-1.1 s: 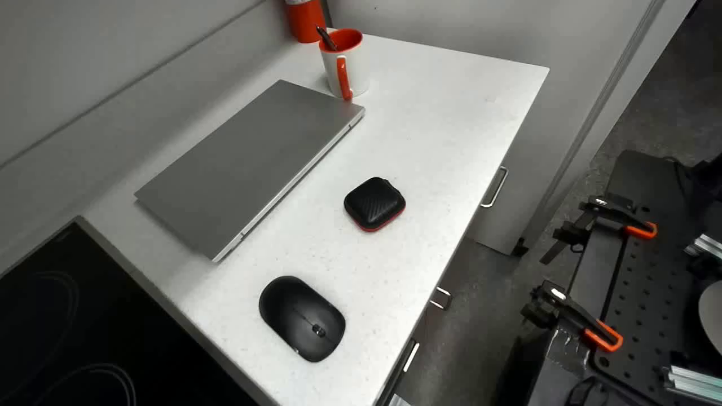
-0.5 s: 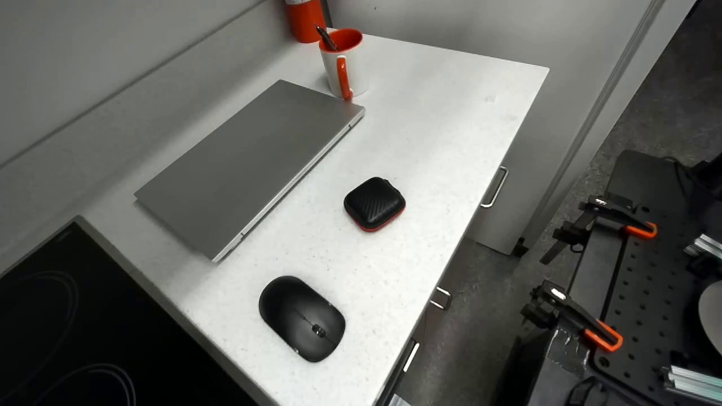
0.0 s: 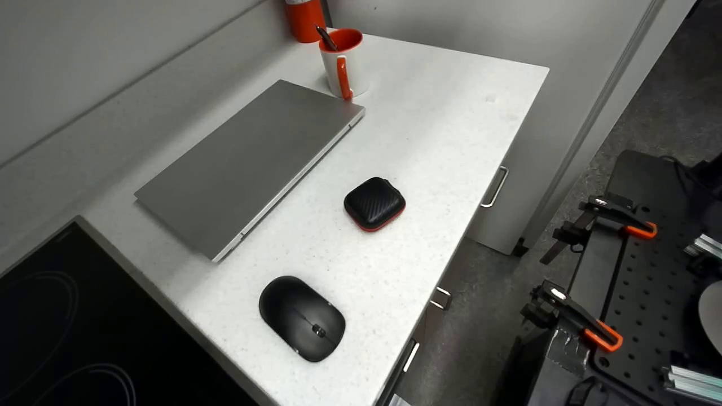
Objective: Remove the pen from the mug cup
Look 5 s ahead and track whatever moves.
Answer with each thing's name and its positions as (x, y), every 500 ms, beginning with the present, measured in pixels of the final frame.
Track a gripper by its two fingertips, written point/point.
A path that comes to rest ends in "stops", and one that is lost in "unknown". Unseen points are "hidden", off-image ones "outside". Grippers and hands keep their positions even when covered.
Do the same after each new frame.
black pen: (338, 54) (338, 54) (338, 54) (338, 54) (338, 54) (338, 54) (338, 54) (338, 54) (338, 54) (335, 52) (333, 41)
gripper: outside outside outside outside (363, 1)/(319, 13) (348, 6)/(307, 19) (347, 9)/(307, 22) (340, 12)/(301, 26) (325, 23)/(295, 34) (315, 31)/(307, 33) (306, 15)/(303, 16)

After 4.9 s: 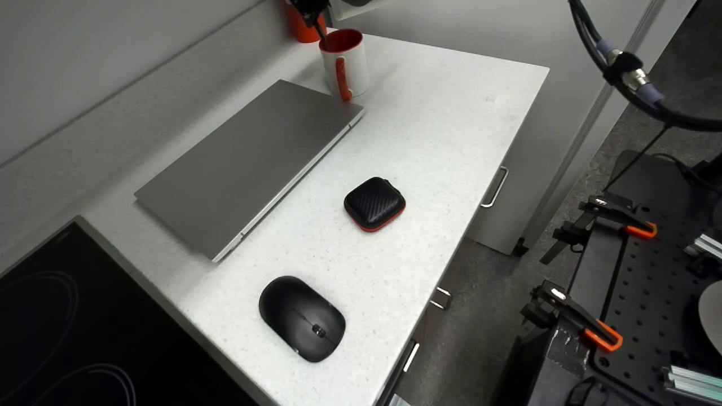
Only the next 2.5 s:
black pen: (328, 47) (347, 22) (371, 5) (429, 46) (441, 74) (454, 67)
gripper: (309, 23)/(307, 23) outside outside (402, 24)/(400, 27) (410, 55)/(406, 60) (416, 40)/(394, 60)

